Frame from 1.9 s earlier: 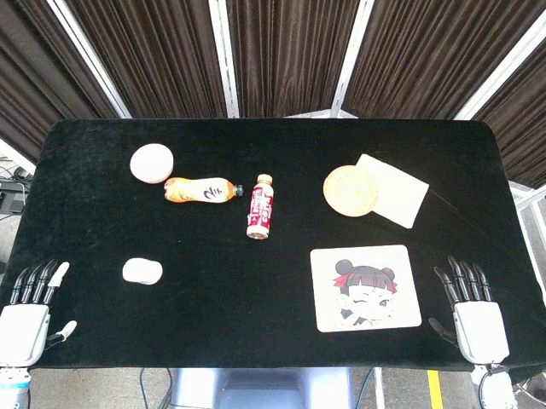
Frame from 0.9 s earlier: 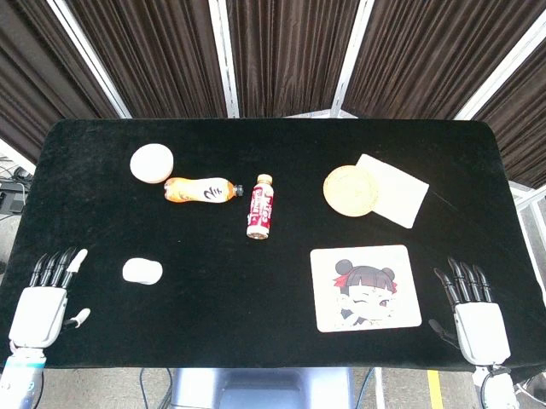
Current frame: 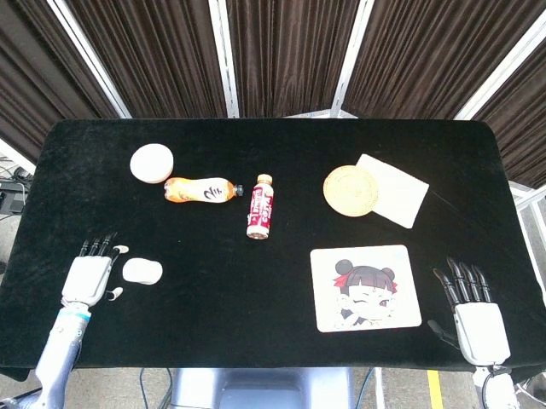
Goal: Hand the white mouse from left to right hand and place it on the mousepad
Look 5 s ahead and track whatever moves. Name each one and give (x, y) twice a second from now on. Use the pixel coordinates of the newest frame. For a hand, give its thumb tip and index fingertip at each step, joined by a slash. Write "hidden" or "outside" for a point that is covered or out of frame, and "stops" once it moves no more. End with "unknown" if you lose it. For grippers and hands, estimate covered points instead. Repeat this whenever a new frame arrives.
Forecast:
white computer mouse: (142, 271) (142, 271) (143, 273) (165, 262) (214, 256) (255, 259) (281, 265) (289, 262) stops
left robot hand: (122, 289)/(128, 249) (133, 285)/(141, 251) (138, 285)/(145, 257) (157, 275)/(166, 246) (203, 266)/(222, 241) (245, 267)/(269, 246) (272, 272)/(296, 254) (286, 272)/(317, 239) (259, 264)/(292, 227) (159, 291)/(174, 240) (89, 312)/(90, 252)
right robot hand: (428, 321)/(434, 269) (427, 321)/(433, 269) (427, 320)/(434, 268) (429, 319)/(437, 267) (434, 314)/(444, 262) (443, 307)/(456, 254) (445, 305)/(460, 252) (447, 304)/(462, 251) (444, 307)/(457, 254) (435, 312)/(446, 256) (416, 314)/(423, 256)

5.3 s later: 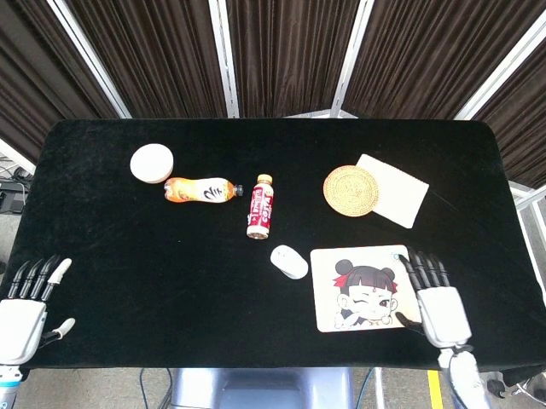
white computer mouse: (289, 262) (289, 262) (289, 262) (289, 262) (290, 260) (295, 257) (303, 252) (312, 249) (325, 250) (349, 255) (374, 263)
left robot hand: (73, 320)/(70, 259) (71, 319)/(66, 258) (73, 321)/(67, 261) (73, 320)/(67, 258) (75, 320)/(70, 258) (77, 322)/(73, 260) (79, 322)/(76, 261) (80, 323)/(78, 262) (82, 323)/(80, 262) (87, 324)/(86, 263) (91, 324)/(93, 264)
right robot hand: (397, 313)/(399, 255) (325, 303)/(322, 248) (275, 292)/(274, 238) (269, 282)/(271, 230) (273, 274)/(276, 231) (284, 269)/(287, 235) (294, 266)/(298, 233) (305, 263)/(308, 231) (316, 262)/(318, 233) (339, 266)/(344, 238) (366, 276)/(369, 245)

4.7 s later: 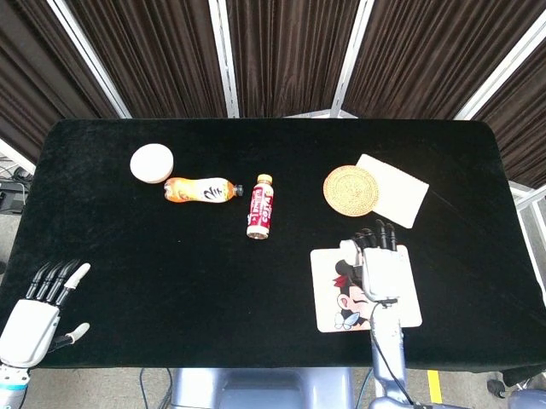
white computer mouse: (358, 255) (385, 268) (382, 278) (364, 288) (352, 291) (351, 289) (348, 287) (347, 277) (350, 264) (356, 261) (358, 261)
right robot hand: (348, 267)/(353, 238) (379, 282)/(379, 251) (374, 291)/(376, 261) (355, 303)/(359, 268) (351, 309)/(355, 270) (348, 311)/(354, 264) (337, 305)/(341, 255) (331, 291)/(334, 242) (332, 274)/(338, 226) (337, 268)/(344, 219) (340, 269)/(346, 220)

